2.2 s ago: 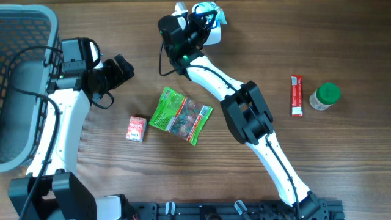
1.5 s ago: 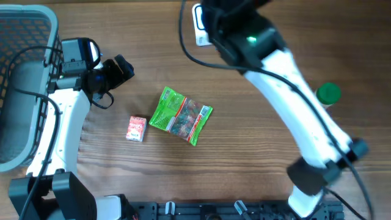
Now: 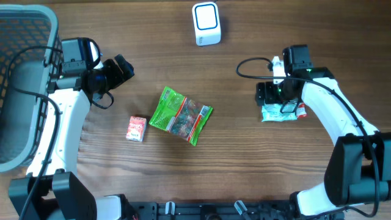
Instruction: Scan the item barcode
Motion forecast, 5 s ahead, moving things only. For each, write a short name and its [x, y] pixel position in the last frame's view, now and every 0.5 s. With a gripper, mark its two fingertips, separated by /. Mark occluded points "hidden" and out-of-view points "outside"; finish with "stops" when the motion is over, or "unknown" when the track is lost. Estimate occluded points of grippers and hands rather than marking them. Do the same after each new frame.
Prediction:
light teal packet: [279, 111] [281, 112] [288, 113] [291, 112] stops
green snack bag: [181, 116] [181, 116] [181, 116] [181, 116] [181, 116] [195, 113] [210, 122] [198, 133] stops
robot's right gripper: [256, 96]/[279, 96] [251, 102]/[252, 102] [280, 111]/[284, 111] [244, 81]/[256, 82] [182, 113]/[199, 98] [192, 117]/[211, 102] [218, 124]/[237, 122] [197, 124]/[210, 119] [176, 132]/[176, 131] [162, 134]/[162, 134] [162, 138]/[162, 138]

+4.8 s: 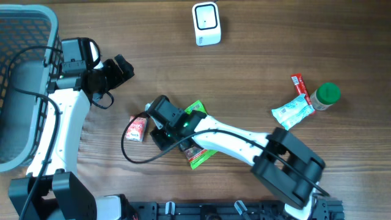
green snack bag: [196, 134] [201, 135] [210, 135] [213, 136] [214, 136] [214, 136] [214, 136] [214, 136] [226, 130] [229, 129] [229, 128]
robot's left gripper: [108, 85]/[131, 69] [108, 85]/[131, 69] [108, 85]/[131, 69] [108, 85]/[131, 69] [108, 85]/[131, 69] [138, 102]/[148, 95] [182, 147]/[182, 147] [193, 154]/[193, 154] [201, 138]/[201, 138] [190, 118]/[190, 118] [222, 149]/[222, 149]
robot's right gripper: [157, 135]/[157, 135] [168, 129]/[168, 129] [227, 94]/[227, 94] [215, 102]/[237, 97] [216, 126]/[239, 115] [216, 124]/[233, 115] [223, 119]/[240, 113] [225, 120]/[241, 115] [224, 123]/[240, 119] [222, 115]/[239, 111] [252, 103]/[271, 105]

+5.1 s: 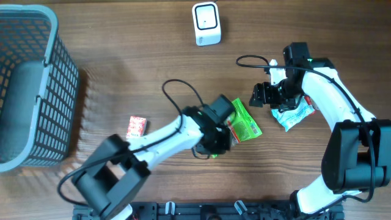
green snack bag: [229, 128] [226, 121] [225, 118] [226, 118] [229, 119] [225, 119] [222, 119] [227, 108] [236, 89] [246, 70] [239, 45]
robot's left gripper: [225, 151]/[225, 151] [213, 137]/[213, 137] [207, 106]/[207, 106] [207, 109]/[207, 109] [208, 118]/[209, 118] [208, 118]/[209, 118] [201, 109]/[201, 109] [136, 76]/[138, 75] [103, 85]/[130, 70] stops
robot's right gripper: [251, 103]/[271, 105] [249, 104]/[268, 106] [234, 113]/[253, 115] [231, 113]/[250, 116] [225, 113]/[237, 116] [225, 116]/[225, 117] [221, 116]/[221, 117] [219, 111]/[220, 111] [227, 109]/[228, 109] [237, 85]/[237, 85] [229, 26]/[230, 25]

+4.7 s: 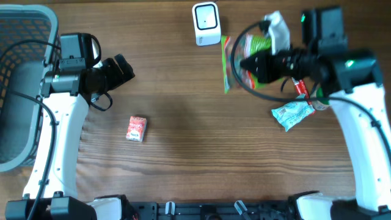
green snack bag: [249, 63] [232, 33] [216, 9] [215, 16] [246, 32] [273, 59] [284, 92] [282, 95] stops
robot's left gripper: [103, 86]/[130, 70] [103, 86]/[130, 70] [103, 85]/[130, 70] [103, 86]/[130, 70] [103, 86]/[130, 70] [103, 86]/[130, 70] [103, 86]/[130, 70] [103, 86]/[130, 70] [103, 86]/[130, 70] [108, 104]/[133, 89] [121, 128]/[121, 128]
robot's right gripper: [241, 62]/[241, 62] [214, 21]/[214, 20] outside [206, 9]/[206, 9] [215, 5]/[216, 4] [268, 56]/[269, 55] [278, 94]/[294, 93] [275, 76]/[304, 74] [242, 69]/[268, 72] [237, 44]/[263, 45] [237, 33]/[262, 34]

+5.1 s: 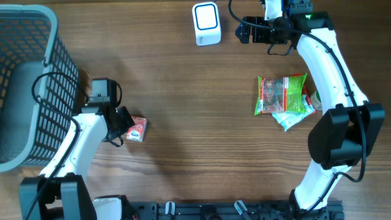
small red tissue pack: [136, 128] [145, 128] [148, 127] [161, 122] [171, 118] stops
robot's left gripper: [122, 128]/[122, 128] [145, 122]/[146, 121] [133, 110]/[133, 110] [139, 135]/[139, 134] [169, 130]/[169, 130] [162, 123]/[162, 123] [158, 120]/[159, 120] [159, 118]/[161, 117] [147, 116]/[147, 116] [139, 118]/[140, 118] [137, 117]/[139, 117]
robot's right gripper: [237, 33]/[262, 34] [237, 33]/[262, 34] [237, 33]/[262, 34] [237, 33]/[262, 34] [237, 33]/[262, 34] [236, 38]/[262, 40] [219, 74]/[244, 76] [185, 102]/[208, 100] [179, 108]/[195, 106] [172, 113]/[183, 110] [173, 114]/[183, 111]

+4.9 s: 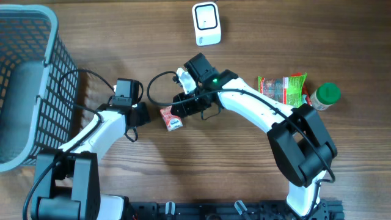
small red tissue pack: [172, 117] [171, 117] [171, 116] [172, 115] [182, 107] [212, 94] [218, 105] [229, 91] [257, 64] hidden hidden
robot's left gripper: [137, 117]/[139, 117] [135, 118]/[141, 116] [134, 118]/[141, 116] [134, 118]/[142, 116] [125, 121]/[150, 114] stops
robot's right gripper: [173, 112]/[183, 109] [172, 120]/[182, 117] [172, 118]/[180, 116] [174, 119]/[180, 117] [186, 103]/[187, 103] [220, 94]/[220, 94] [225, 109]/[224, 108] [225, 88]/[226, 88] [259, 84]/[260, 84] [266, 25]/[267, 25] [223, 20]/[224, 20]

